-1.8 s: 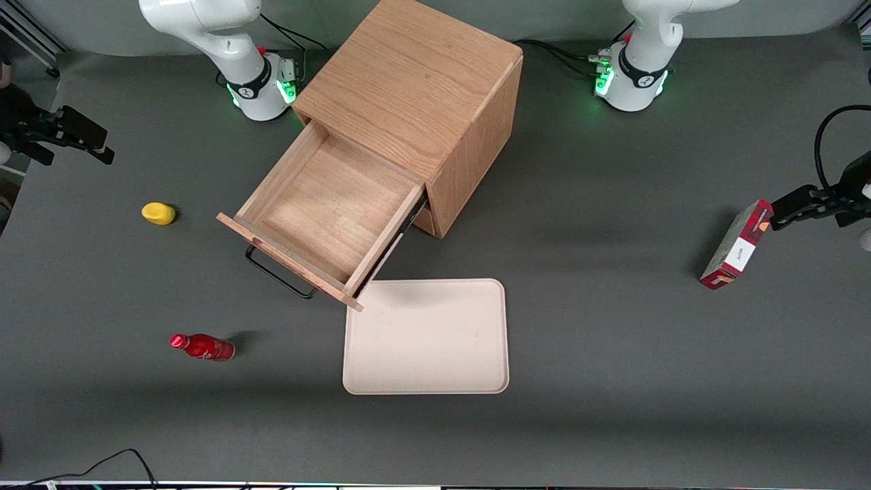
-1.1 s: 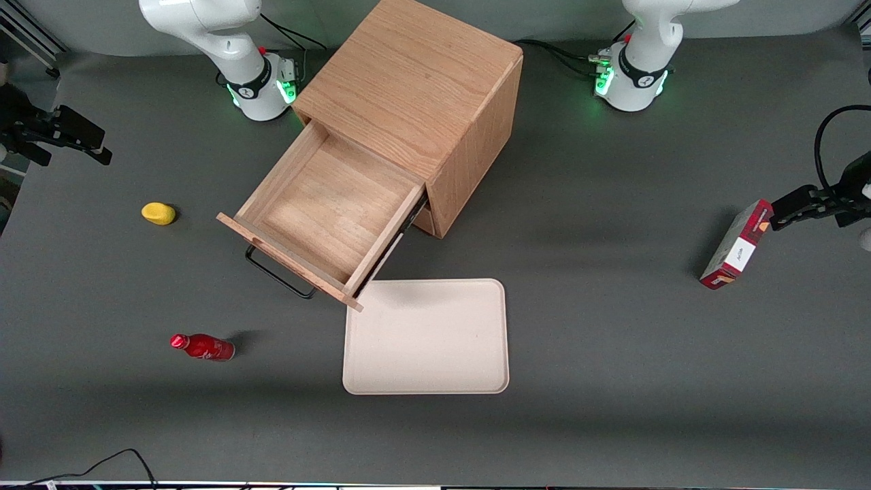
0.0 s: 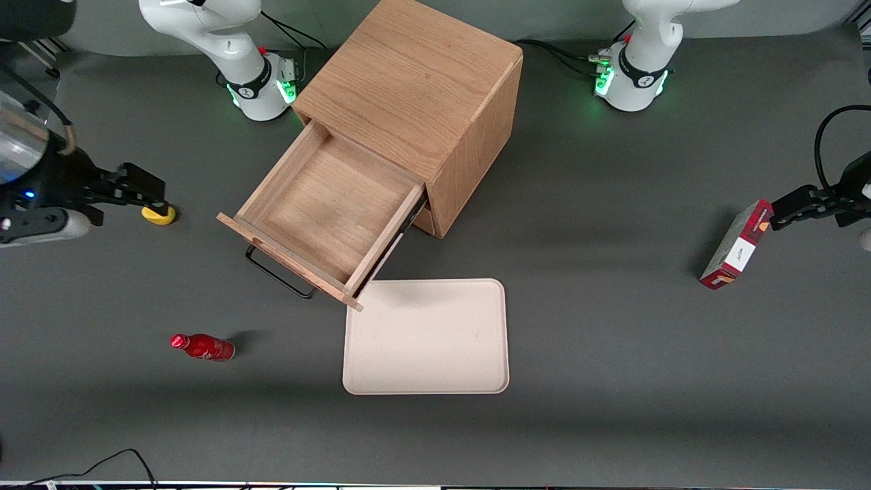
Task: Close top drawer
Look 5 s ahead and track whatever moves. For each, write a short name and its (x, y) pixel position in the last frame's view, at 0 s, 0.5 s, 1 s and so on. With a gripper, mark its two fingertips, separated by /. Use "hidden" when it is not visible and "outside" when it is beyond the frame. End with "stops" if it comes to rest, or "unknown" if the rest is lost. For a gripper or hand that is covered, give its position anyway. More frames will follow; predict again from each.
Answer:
gripper: (104, 219)/(164, 210) (138, 218)/(197, 212) (137, 228)/(195, 201) (144, 246)/(186, 198) (171, 258)/(206, 211) (215, 284)/(241, 242) (234, 297)/(259, 259) (244, 307)/(269, 270) (250, 304)/(274, 269) (256, 307)/(280, 274) (258, 305)/(282, 273)

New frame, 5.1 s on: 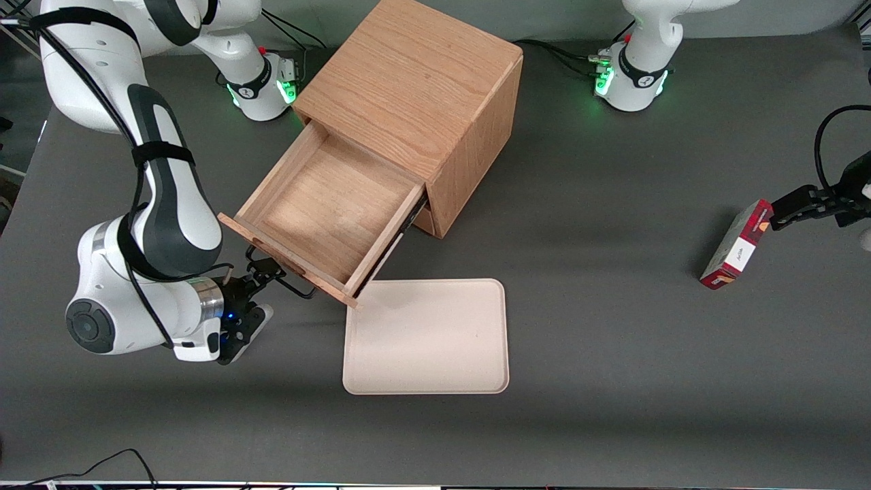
wooden top drawer: (331, 210) (335, 204) (340, 197) (349, 187) (357, 178) (365, 167) (376, 153) (386, 140) (393, 132) (397, 127) (398, 125)
gripper: (258, 304)/(282, 273) (259, 295)/(285, 265) (263, 279)/(289, 249) (266, 263)/(292, 235) (278, 254)/(305, 227) (287, 243)/(315, 215) (295, 226)/(322, 199) (310, 209)/(338, 183) (316, 198)/(345, 172) (323, 190)/(351, 165) (323, 187)/(352, 161)

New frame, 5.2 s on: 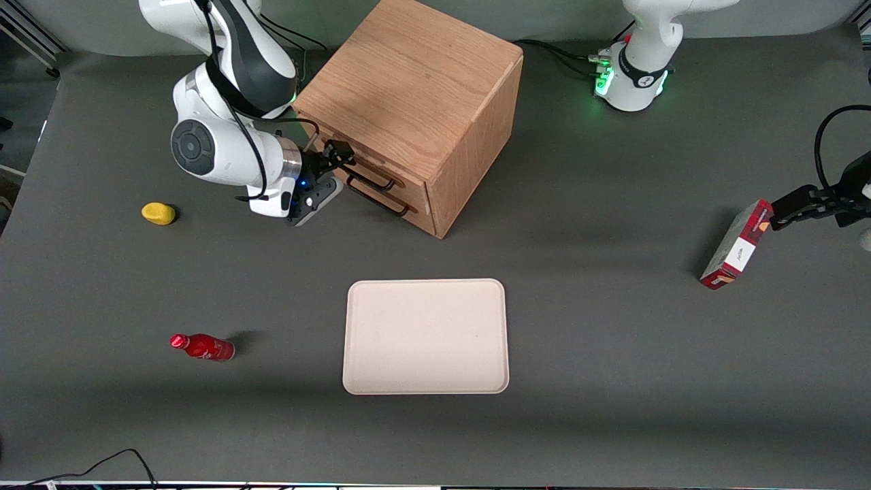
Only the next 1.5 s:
gripper: (323, 187)/(352, 161) (304, 191)/(337, 161) (205, 158)/(259, 145) (97, 121)/(152, 121)

